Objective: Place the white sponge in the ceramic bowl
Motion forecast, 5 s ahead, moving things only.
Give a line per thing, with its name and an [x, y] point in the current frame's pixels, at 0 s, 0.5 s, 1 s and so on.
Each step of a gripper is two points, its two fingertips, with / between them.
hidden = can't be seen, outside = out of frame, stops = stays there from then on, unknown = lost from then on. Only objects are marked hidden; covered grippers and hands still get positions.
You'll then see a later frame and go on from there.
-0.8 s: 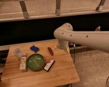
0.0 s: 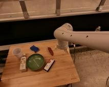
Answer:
robot's right gripper: [56, 51]/[68, 53] [56, 51]/[68, 53] [49, 49]/[61, 47] [37, 51]/[47, 45] [33, 52]/[43, 45] [34, 52]/[43, 45] [31, 50]/[38, 43] [31, 50]/[37, 43] [29, 50]/[35, 43] [31, 51]/[36, 45] [32, 52]/[38, 46]

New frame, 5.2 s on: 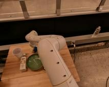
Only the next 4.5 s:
blue and white sponge: [35, 49] [34, 50] [35, 48] [36, 45] [39, 46] [40, 53] [35, 55] [35, 55] [36, 56] [38, 58]
robot's right gripper: [32, 52]/[37, 46] [32, 50]/[34, 49] [33, 49]/[34, 49] [35, 43]/[35, 43] [40, 45]/[40, 44] [39, 51]/[40, 51] [34, 54]/[35, 53] [32, 56]/[36, 52] [30, 57]/[38, 50] [30, 57]/[38, 50]

